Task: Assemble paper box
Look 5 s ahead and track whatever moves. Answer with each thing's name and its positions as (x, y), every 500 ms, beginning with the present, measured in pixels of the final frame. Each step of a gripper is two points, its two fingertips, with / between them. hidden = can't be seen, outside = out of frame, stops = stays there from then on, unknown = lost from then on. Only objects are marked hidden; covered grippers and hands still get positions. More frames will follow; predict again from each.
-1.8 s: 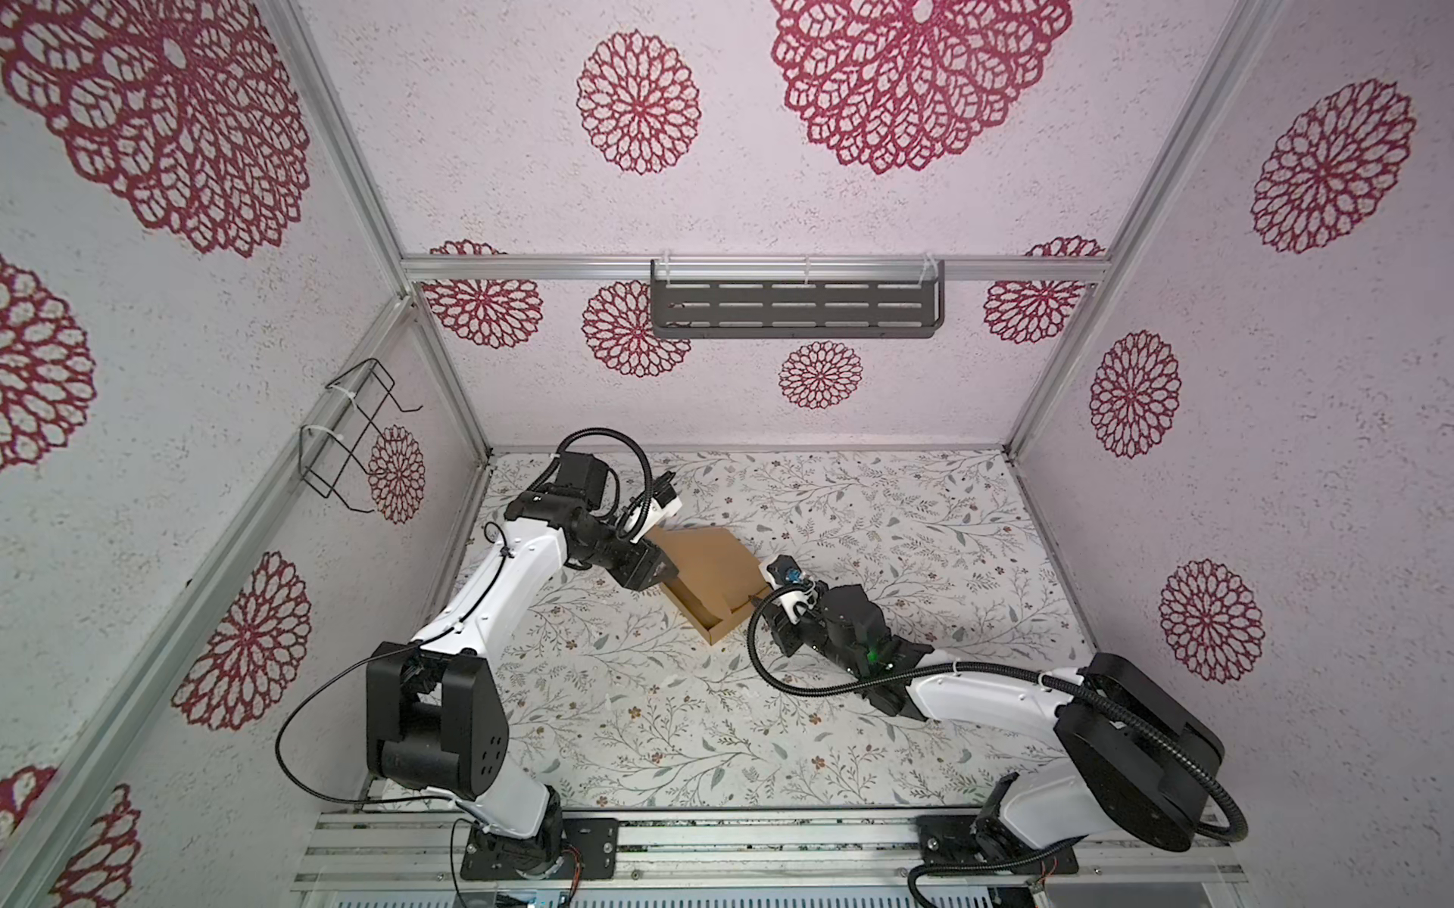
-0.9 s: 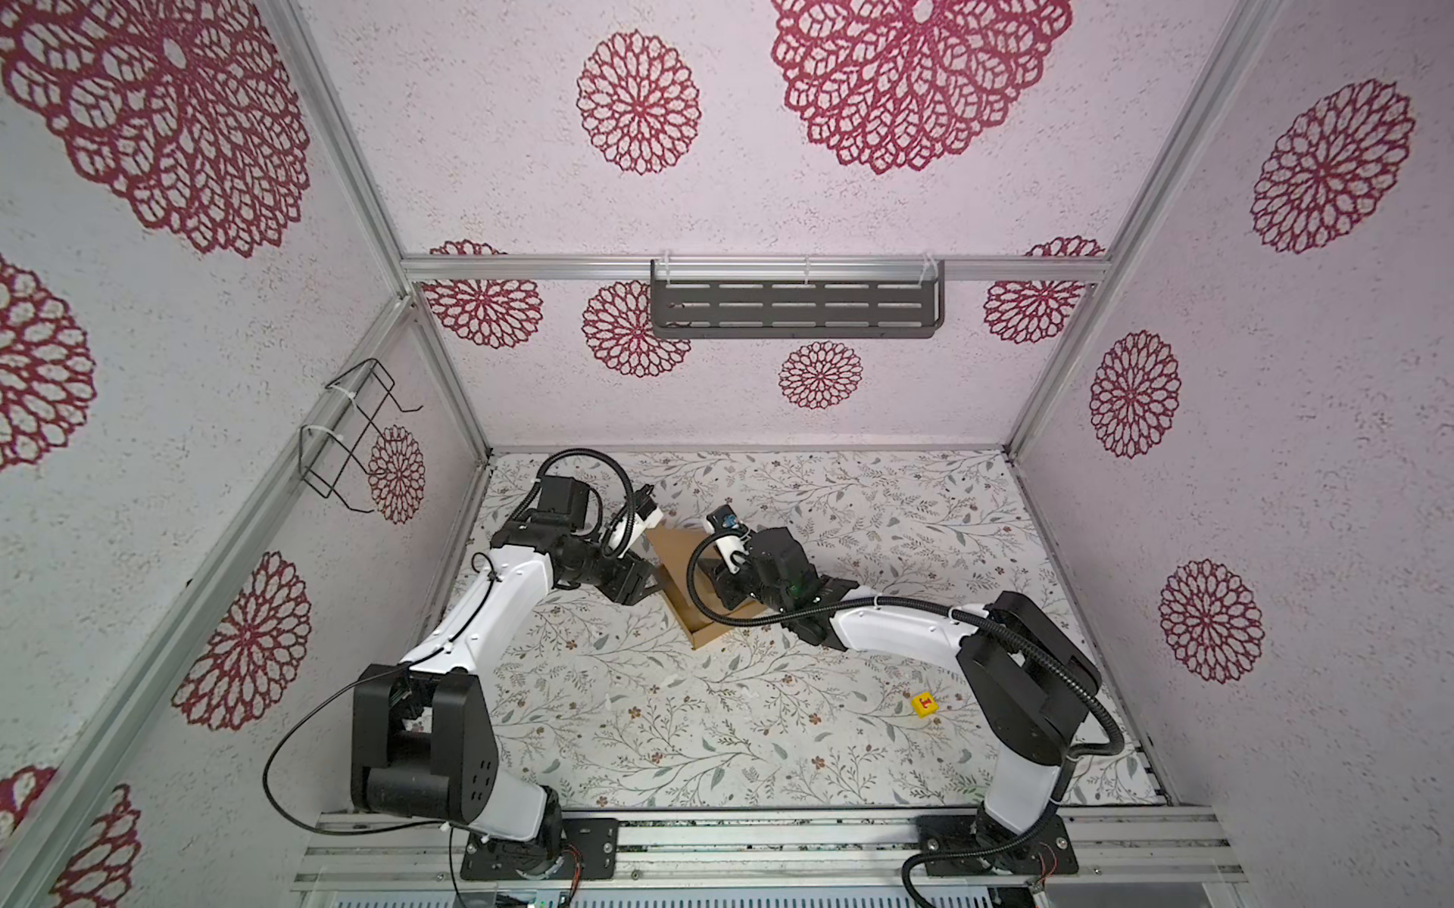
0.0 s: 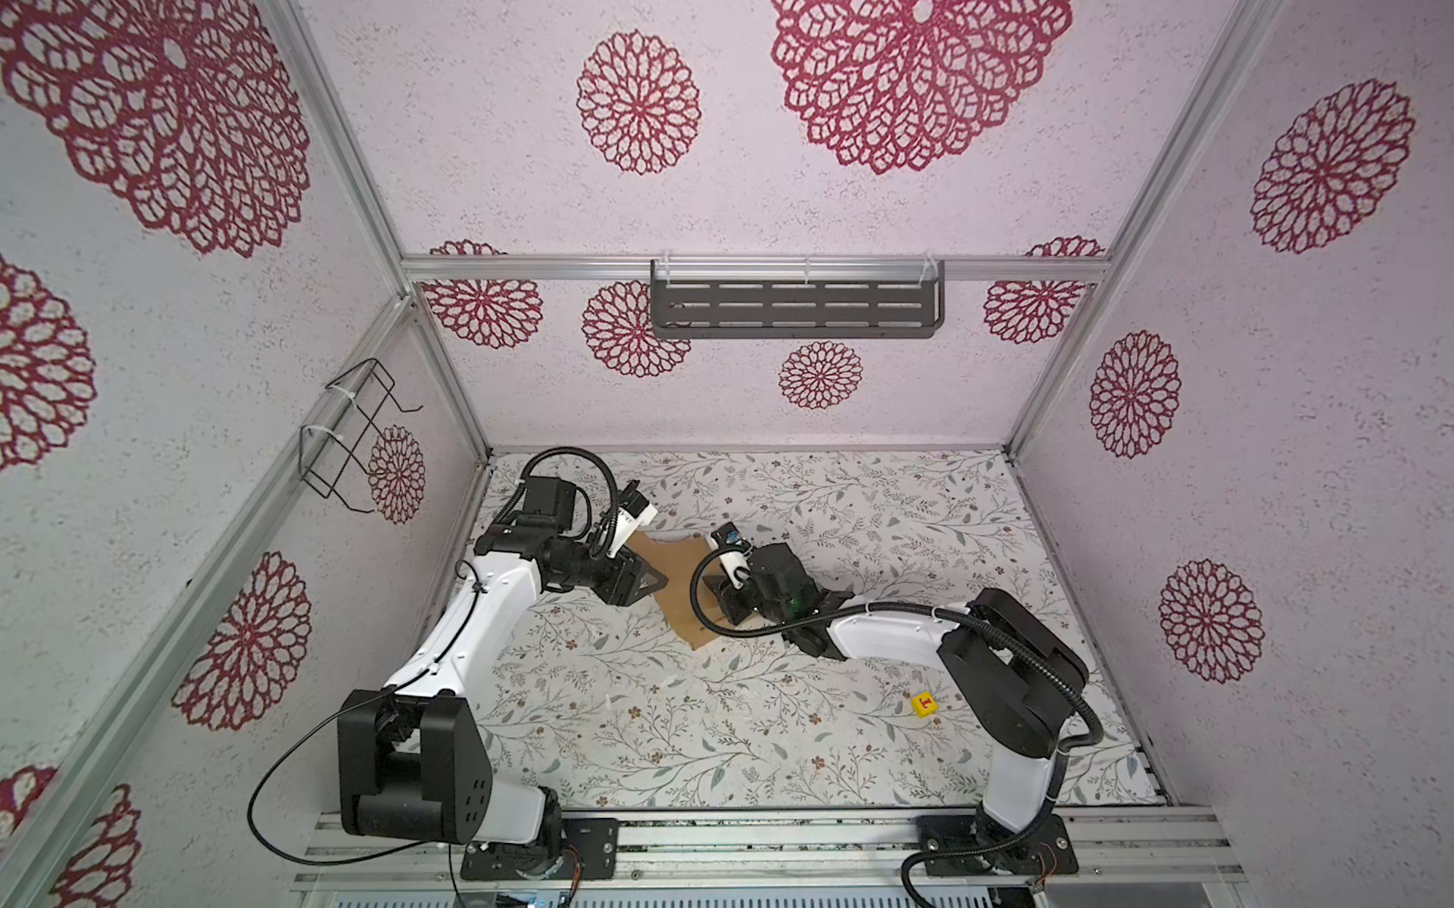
brown cardboard box: (697, 586) (701, 586) (706, 586) (706, 586) (706, 586) (706, 586) (706, 586) (707, 586) (711, 588) (728, 595) (747, 598)
robot's left gripper: (646, 567)/(665, 582) (640, 567)/(663, 585) (636, 560)/(659, 578) (624, 556)/(649, 574) (612, 551)/(638, 568) (570, 559)/(603, 559) (591, 562)/(612, 542) (635, 569)/(642, 562) (652, 581)/(660, 572) (669, 606)/(678, 597) (683, 619)/(694, 608)
robot's right gripper: (705, 580)/(721, 568) (744, 581)/(765, 569) (861, 651)/(904, 650) (908, 687)/(948, 698) (899, 697)/(927, 706) (876, 683)/(895, 688) (847, 669)/(864, 671) (808, 653)/(825, 655) (776, 625)/(791, 627) (791, 596)/(805, 599) (823, 583)/(837, 586)

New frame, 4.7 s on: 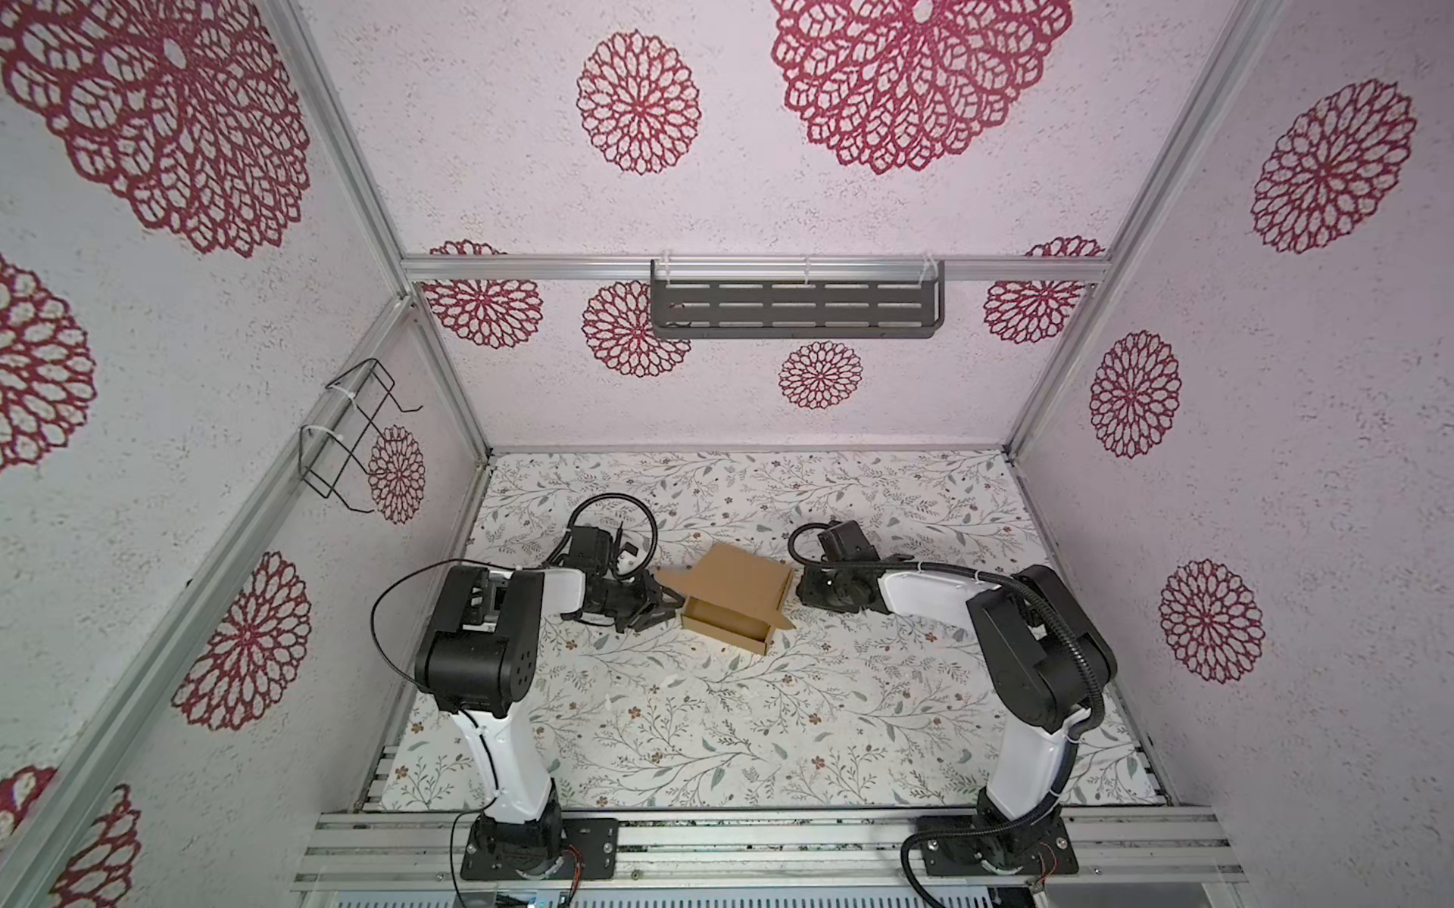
brown cardboard box: (736, 597) (754, 599) (764, 601) stops
small yellow block: hidden hidden (834, 633) (802, 647) (784, 629) (768, 616) (757, 619) (752, 620) (752, 620) (752, 620) hidden
robot's left gripper: (674, 614)/(685, 603) (691, 624)/(704, 612) (683, 607)/(697, 596) (582, 557)/(608, 539) (516, 552)/(545, 527) (512, 553)/(540, 527) (511, 553)/(538, 527) (534, 528)/(559, 511) (638, 500)/(672, 508) (695, 549)/(731, 562) (705, 564)/(743, 585)
robot's right gripper: (800, 590)/(814, 593) (843, 583)/(858, 586) (842, 621)/(860, 619) (792, 661)/(809, 656) (773, 628)/(790, 624) (757, 619)/(782, 615) (758, 623)/(784, 618) (767, 670)/(792, 662) (809, 612)/(841, 612) (818, 578)/(849, 580) (805, 593)/(835, 593)

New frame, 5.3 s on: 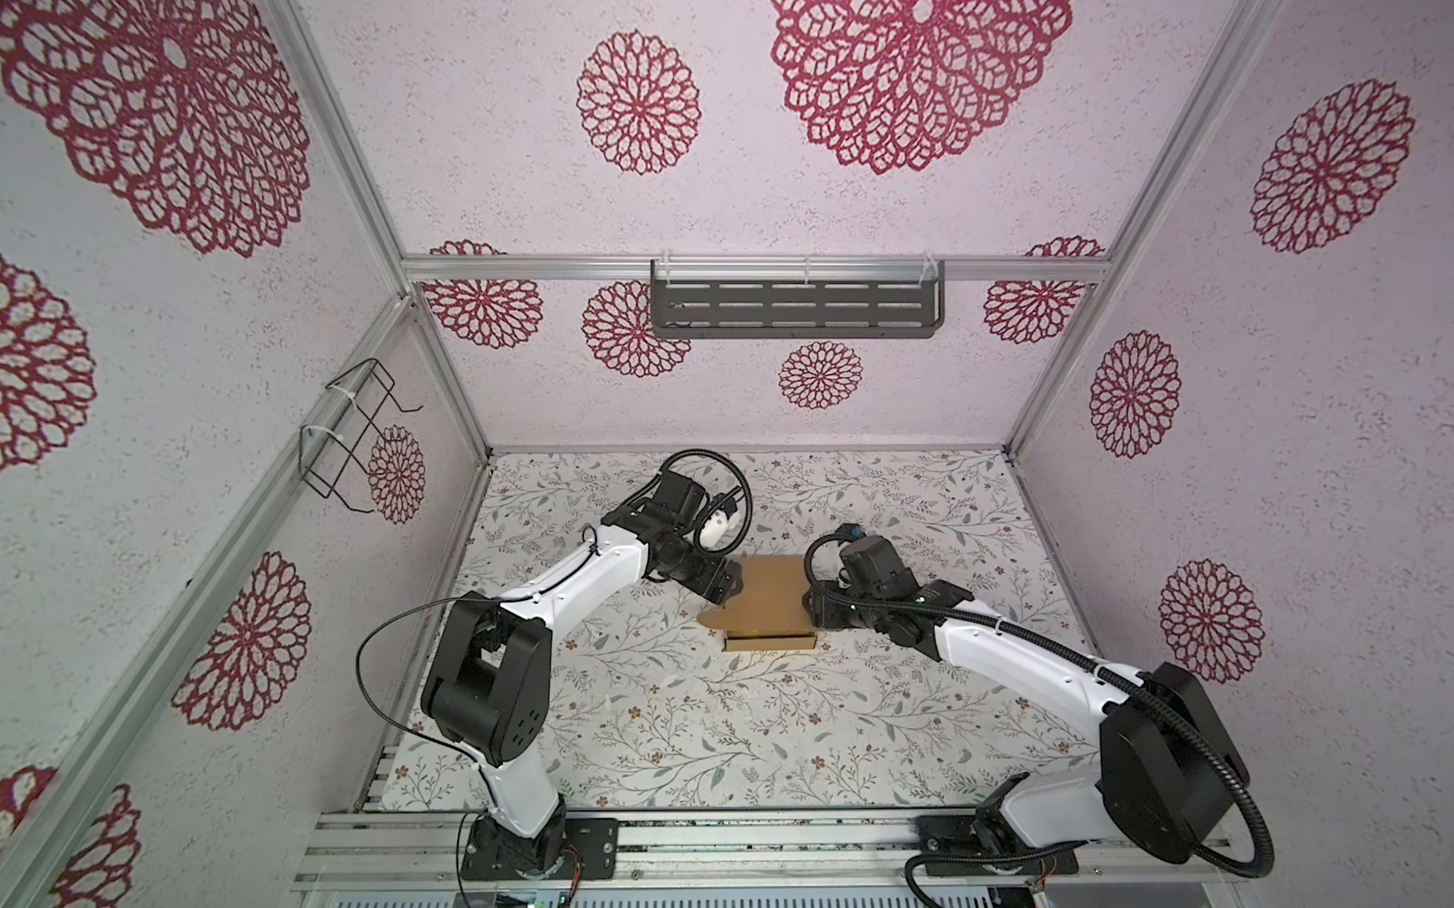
robot's left gripper: (702, 568)/(739, 589) (702, 577)/(739, 599) (699, 585)/(736, 608) (697, 587)/(734, 610) (692, 587)/(729, 610) (691, 590)/(728, 614) (694, 589)/(730, 613) (709, 591)/(745, 618) (705, 602)/(741, 628) (696, 589)/(733, 610) (696, 591)/(732, 605)

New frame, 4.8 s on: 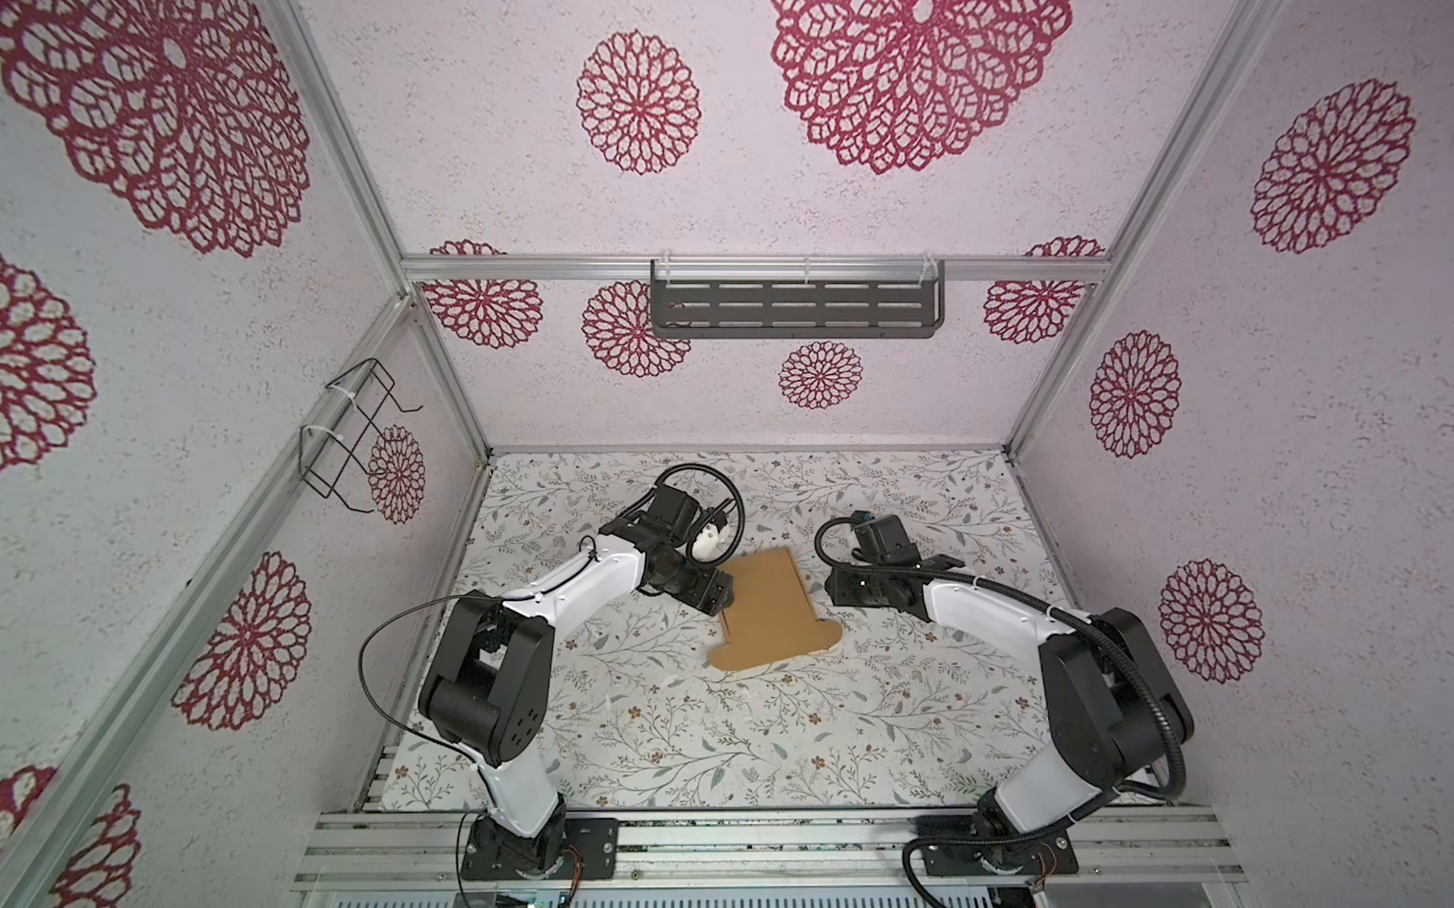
brown cardboard box: (770, 608) (762, 608) (747, 609) (726, 611) (722, 611) (722, 611) (722, 611) (722, 611) (717, 611) (709, 609) (705, 608)
robot's left gripper: (693, 584)/(730, 601) (694, 590)/(728, 599) (674, 580)/(708, 585) (667, 579)/(693, 582) (667, 586)/(686, 587) (670, 588)/(684, 589) (671, 588)/(684, 588) (671, 589)/(682, 589) stops
robot's right gripper: (827, 586)/(845, 587) (819, 603)/(834, 603) (787, 624)/(802, 623) (772, 632)/(786, 630) (775, 633)/(790, 630) (805, 603)/(826, 589) (804, 611)/(820, 570) (792, 617)/(800, 576) (779, 625)/(782, 584) (771, 627)/(769, 587) (767, 624)/(762, 587)

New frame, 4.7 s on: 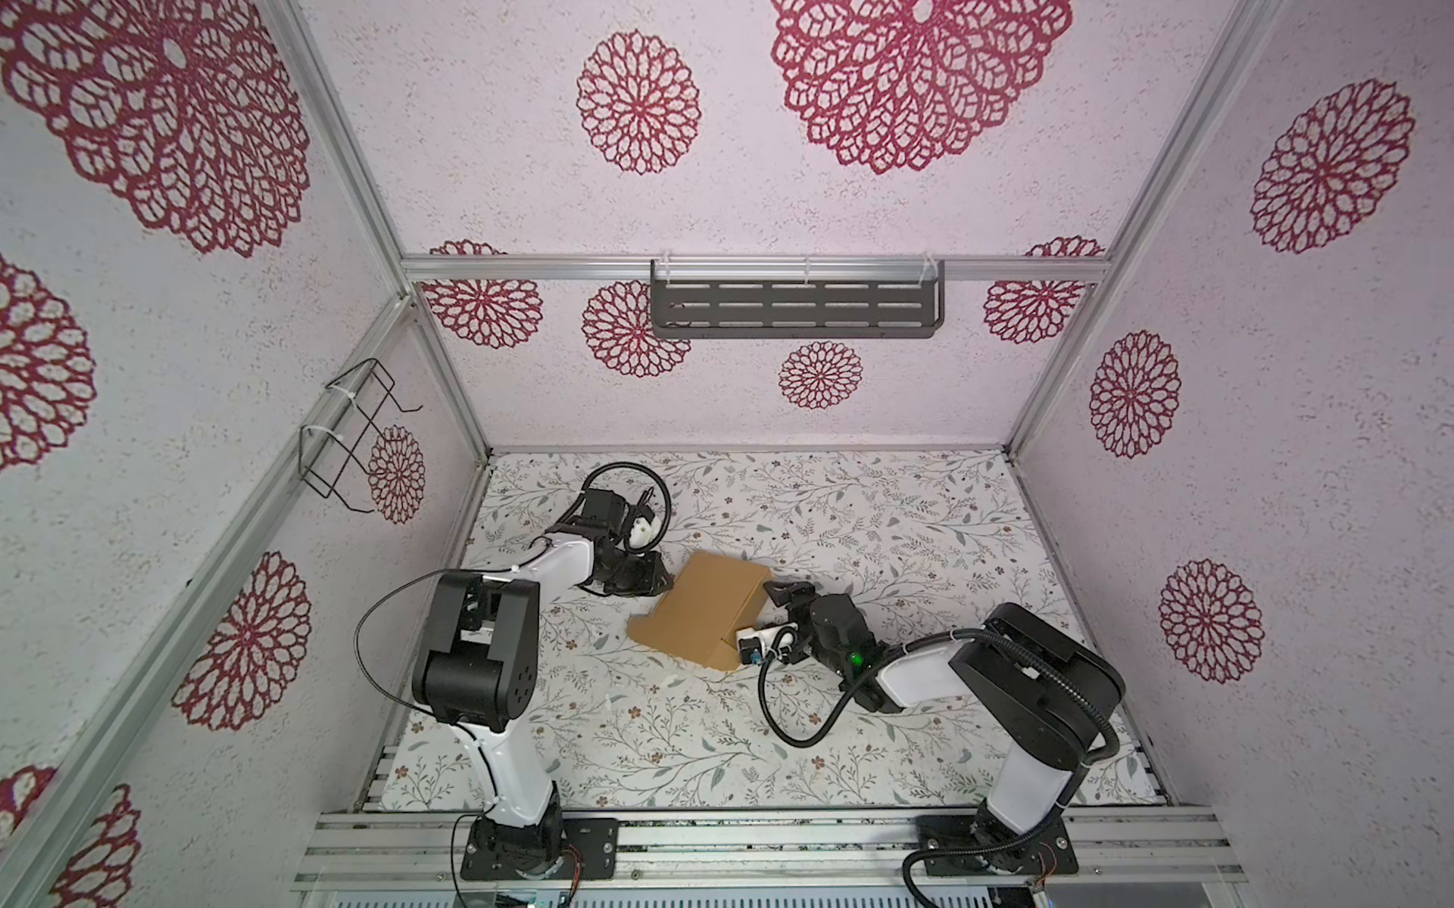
robot's left gripper: (663, 586)/(672, 586) (662, 586)/(671, 585) (662, 586)/(672, 586) (663, 586)/(672, 586) (660, 585)/(674, 584) (637, 559)/(673, 566) (591, 499)/(631, 521) (593, 533)/(628, 550) (603, 548)/(634, 564) (650, 516)/(673, 555) (683, 528)/(685, 570)
robot's right gripper: (769, 625)/(766, 586) (767, 622)/(761, 585) (762, 626)/(753, 587) (751, 627)/(741, 584) (746, 620)/(739, 593) (741, 617)/(737, 590) (733, 615)/(743, 585) (742, 625)/(756, 601) (738, 639)/(751, 615) stops

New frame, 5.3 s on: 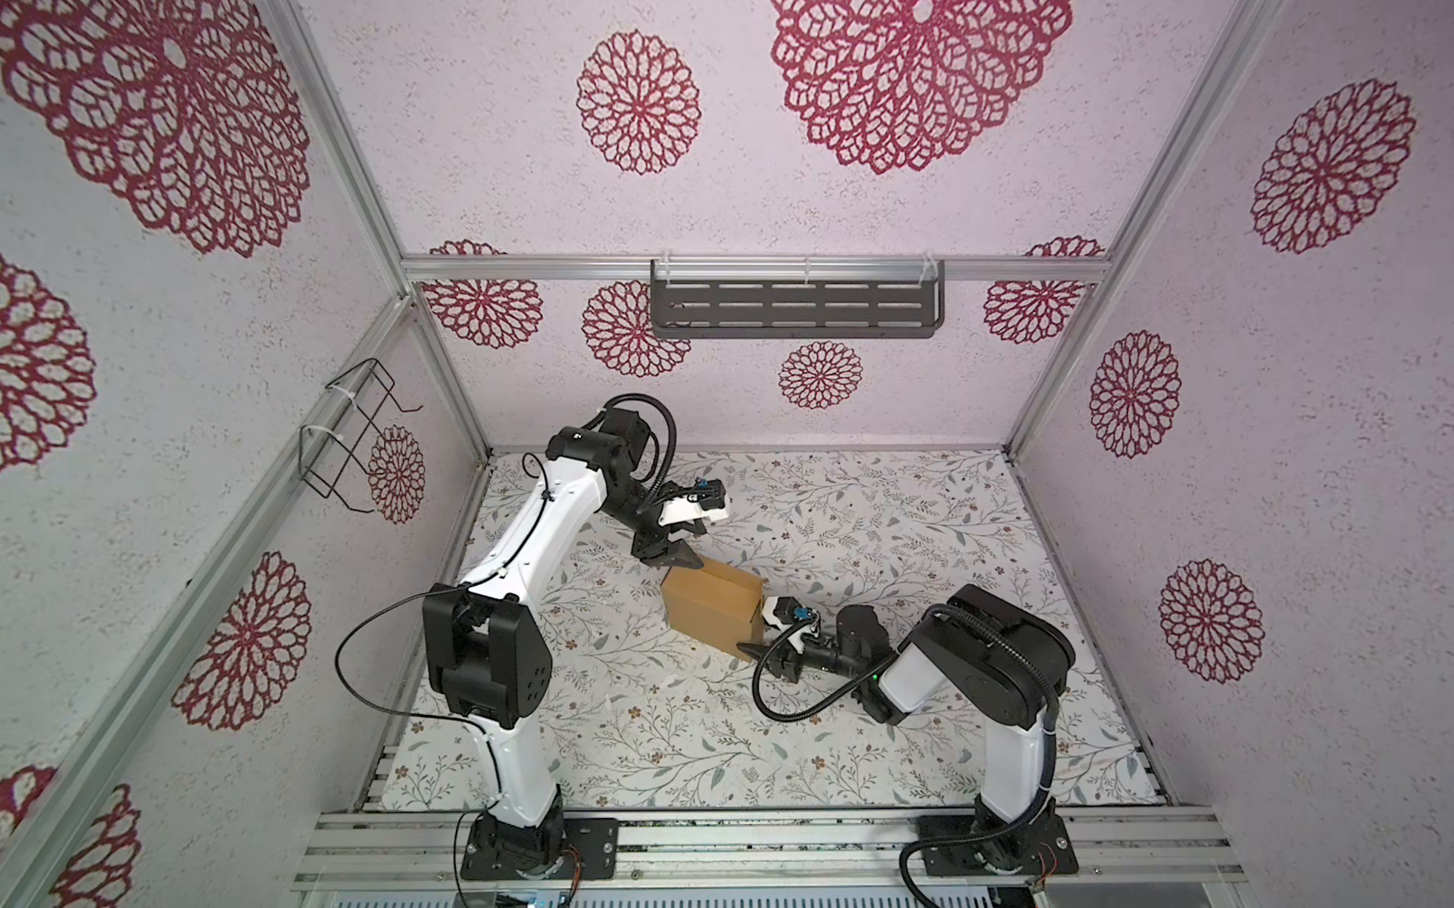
robot's left gripper: (702, 532)/(699, 565) (706, 548)/(702, 570) (702, 559)/(700, 566) (702, 569)/(701, 574) (701, 552)/(700, 576) (638, 523)/(660, 552) (627, 540)/(652, 560) (633, 548)/(654, 564) (648, 560)/(663, 571) stops
robot's right gripper: (739, 646)/(751, 618) (741, 647)/(753, 619) (744, 654)/(759, 621) (780, 664)/(801, 627) (822, 576)/(851, 555) (794, 556)/(821, 547) (774, 578)/(799, 570) (773, 575)/(788, 570) (772, 577)/(782, 574) stops

